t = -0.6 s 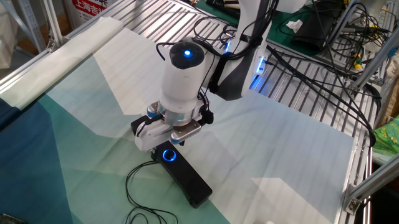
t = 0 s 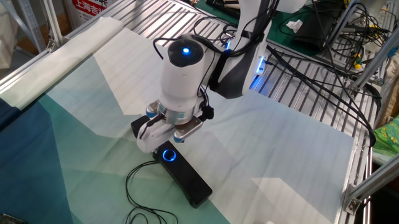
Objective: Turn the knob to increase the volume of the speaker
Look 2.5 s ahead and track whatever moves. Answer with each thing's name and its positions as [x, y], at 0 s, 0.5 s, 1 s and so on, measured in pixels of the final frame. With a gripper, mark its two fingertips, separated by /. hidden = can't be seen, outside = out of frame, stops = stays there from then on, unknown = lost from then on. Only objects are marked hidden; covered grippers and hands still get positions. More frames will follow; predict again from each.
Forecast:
gripper: [180, 142]/[159, 158] [179, 139]/[162, 158] [179, 135]/[167, 158] [177, 132]/[171, 157] [176, 130]/[175, 155] [174, 126]/[179, 152]

